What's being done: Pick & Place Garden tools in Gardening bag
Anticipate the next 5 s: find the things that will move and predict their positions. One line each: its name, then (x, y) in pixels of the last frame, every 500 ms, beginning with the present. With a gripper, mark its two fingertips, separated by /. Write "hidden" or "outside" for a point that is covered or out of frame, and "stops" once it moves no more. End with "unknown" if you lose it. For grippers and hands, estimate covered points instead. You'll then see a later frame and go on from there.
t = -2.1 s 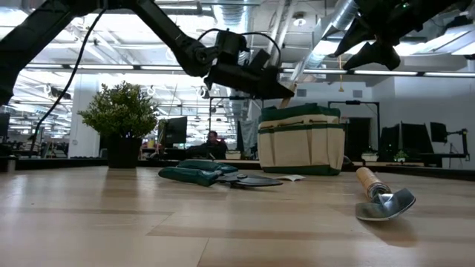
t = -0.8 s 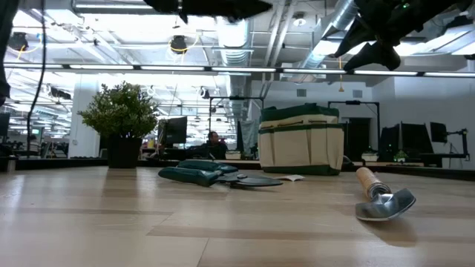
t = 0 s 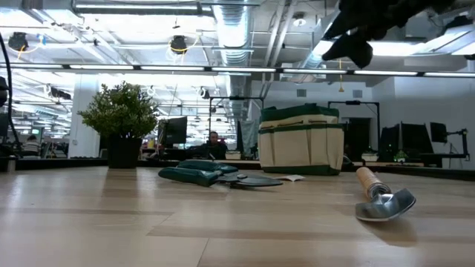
wooden-handled metal trowel: (382, 195) (382, 195) (382, 195) (382, 195) (382, 195) (361, 192) (325, 180) (292, 124) (266, 4) hidden hidden
right gripper: (322, 59)/(323, 39) (312, 57)/(321, 44) (303, 55)/(319, 49) (319, 121)/(375, 117) (324, 163)/(387, 168) (336, 182)/(383, 188) (338, 186)/(364, 191) (306, 135)/(325, 136) (279, 30)/(286, 20) outside outside

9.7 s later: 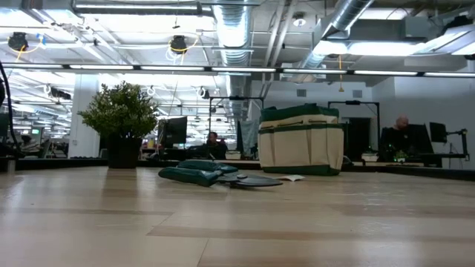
wooden-handled metal trowel: hidden hidden hidden hidden (277, 11) (292, 83) (300, 92) (307, 102) (312, 109) hidden hidden
right gripper: outside outside outside outside (281, 16)/(284, 14) (292, 88)/(295, 87) (299, 96)/(302, 96) (305, 105)/(308, 105) (309, 110)/(313, 110) (305, 101)/(308, 99) (299, 65)/(302, 59)

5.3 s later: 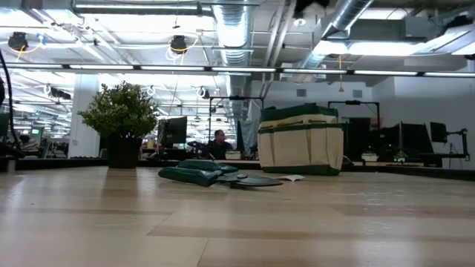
green-handled pruning shears: (217, 174) (217, 174) (217, 174) (217, 174) (213, 174) (211, 173) (225, 118) (230, 34) hidden hidden hidden
left gripper: outside (226, 50)/(224, 65) (222, 118)/(224, 119) (202, 164)/(211, 159) (179, 174)/(189, 168) (174, 172)/(184, 168) (191, 128)/(198, 125) (211, 50)/(216, 53) outside outside outside

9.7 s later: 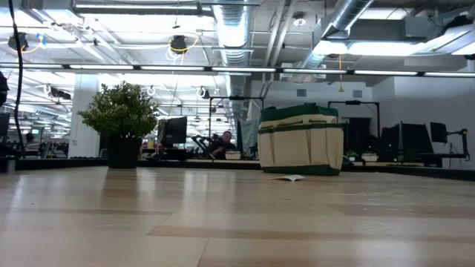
green-handled pruning shears: hidden hidden hidden hidden hidden hidden hidden (298, 93) (312, 103) (317, 111) hidden
right gripper: outside outside outside outside outside outside outside (304, 98)/(308, 97) (319, 106)/(323, 106) (325, 111)/(331, 111) (319, 111)/(323, 110)

